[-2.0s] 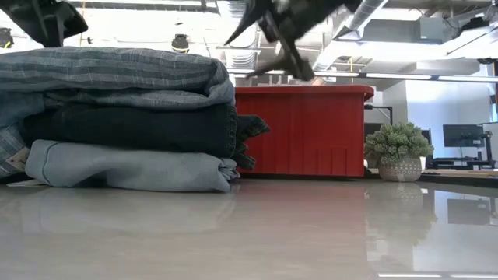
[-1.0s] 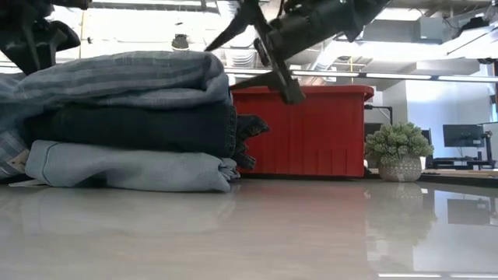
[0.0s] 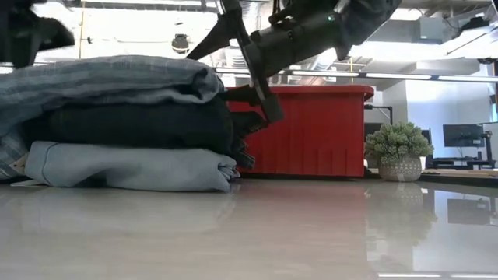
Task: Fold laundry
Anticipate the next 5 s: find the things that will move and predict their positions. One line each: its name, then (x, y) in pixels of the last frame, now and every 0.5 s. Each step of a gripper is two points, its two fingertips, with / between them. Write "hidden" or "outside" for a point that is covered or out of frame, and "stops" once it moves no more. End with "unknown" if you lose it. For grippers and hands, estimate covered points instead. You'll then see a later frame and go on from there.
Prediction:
blue striped shirt: (100, 90) (105, 80) (103, 89) (103, 93) (103, 83) (102, 74) (119, 46) (402, 24) (426, 63) (398, 93) (398, 93)
robot's left gripper: (18, 80)/outside (128, 14)/(126, 1) (163, 47)/(162, 32) (155, 71)/(157, 60) (156, 74)/(159, 65) (149, 89)/(154, 81) (182, 20)/(187, 1) outside outside outside outside
robot's right gripper: (182, 63)/(197, 101) (195, 47)/(197, 54) (193, 37)/(205, 77) (204, 69)/(223, 108) (200, 62)/(218, 102) (194, 70)/(203, 94) outside outside outside outside outside

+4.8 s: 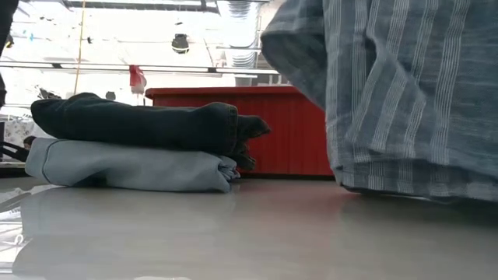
blue striped shirt: (405, 93) (389, 92) (335, 95) (281, 99) (265, 93) (266, 93) (266, 93) (267, 89) (358, 84) (335, 110) (362, 106)
robot's left gripper: outside outside outside outside outside outside outside outside outside outside (314, 14)/(314, 13)
robot's right gripper: outside outside outside outside outside outside outside outside outside outside (373, 14)/(373, 15)

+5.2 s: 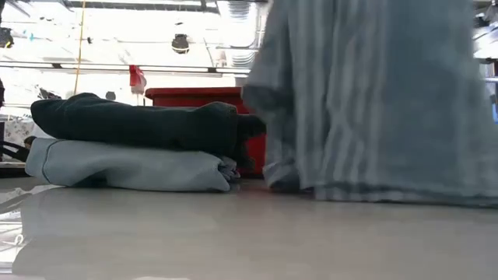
blue striped shirt: (377, 101) (311, 39) (333, 97) (342, 127) (347, 129) (350, 146) (349, 152) (347, 149) stops
robot's left gripper: outside outside outside (299, 49)/(299, 49) (309, 50)/(308, 50) (312, 117)/(311, 118) (294, 139)/(290, 142) (268, 86)/(245, 87) (172, 56)/(190, 8) (175, 104)/(206, 47) (239, 167)/(270, 124)
robot's right gripper: outside outside outside (370, 61)/(370, 61) (396, 80)/(396, 80) (477, 124)/(467, 123) outside (407, 73)/(424, 114) (417, 85)/(433, 125) (422, 87)/(437, 127) (451, 80)/(467, 125)

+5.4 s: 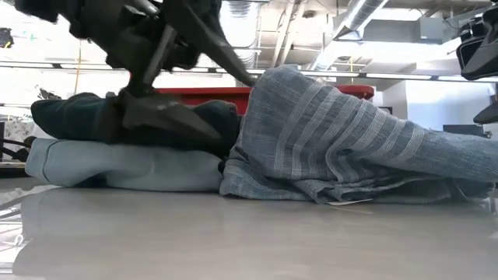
blue striped shirt: (350, 144) (350, 144) (361, 143) (371, 142) (372, 141) (370, 141) (370, 141) (370, 141) (371, 140) (374, 138) (378, 135)
dark folded jeans: (146, 127) (149, 132) (153, 133) (156, 133) stops
light blue folded jeans: (131, 167) (135, 168) (141, 168) (146, 169) stops
robot's left gripper: (223, 140)/(254, 87) (222, 165)/(255, 130) (247, 190)/(279, 154) (269, 165)/(298, 117) (291, 128)/(315, 66) (288, 136)/(323, 67) (284, 144)/(326, 84) (260, 132)/(306, 59) (259, 173)/(304, 126) (288, 182)/(332, 128) (282, 155)/(326, 91)
robot's right gripper: (465, 75)/(479, 122) (465, 81)/(479, 127) (459, 78)/(473, 124) (443, 129)/(461, 159) (431, 144)/(447, 177) (430, 144)/(446, 177) (430, 145)/(445, 177) (430, 142)/(445, 175) stops

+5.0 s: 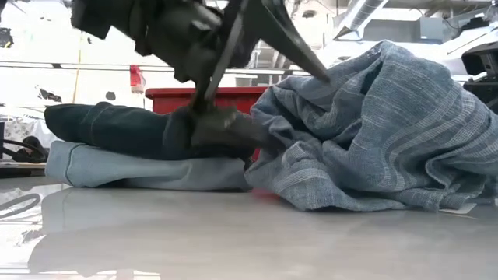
blue striped shirt: (378, 135) (378, 135) (383, 143) (387, 151) (384, 160) (360, 76) (238, 36) (187, 59) (165, 86) stops
robot's left gripper: (282, 155)/(326, 91) (290, 131)/(331, 60) (286, 154)/(328, 91) (283, 203)/(339, 148) (287, 197)/(299, 188) (327, 81)/(327, 81) (212, 28)/(212, 28) (135, 88)/(136, 88) (117, 75)/(125, 65) (156, 37)/(163, 21) (163, 88)/(167, 85)
robot's right gripper: (431, 140)/(446, 174) (431, 141)/(446, 174) (421, 142)/(436, 173) (427, 165)/(442, 193) (397, 188)/(412, 214) (379, 104)/(380, 113) (252, 22)/(255, 28) (184, 74)/(188, 78) (199, 99)/(203, 102) (199, 85)/(212, 95) (194, 23)/(208, 41)

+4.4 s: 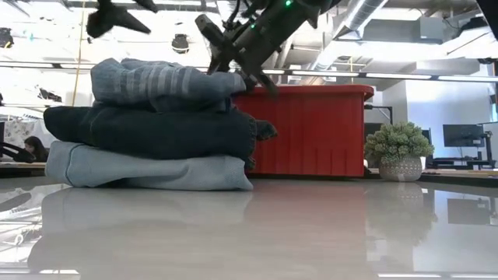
robot's left gripper: (148, 26)/(155, 7) (162, 80)/(167, 77) (157, 104)/(160, 102) (165, 84)/(168, 80) (155, 40)/(154, 33) (132, 97)/(132, 97) (148, 23)/(148, 21) (153, 64)/(158, 56) (154, 75)/(160, 67) (159, 73)/(164, 64) (162, 57)/(163, 44)
robot's right gripper: (198, 92)/(209, 100) (209, 34)/(224, 51) (140, 85)/(150, 93) (147, 62)/(153, 67) (166, 79)/(171, 83) (167, 93)/(172, 96) (232, 49)/(236, 52) (272, 129)/(281, 133) (280, 167)/(291, 168) (274, 112)/(275, 112) (276, 14)/(277, 16)

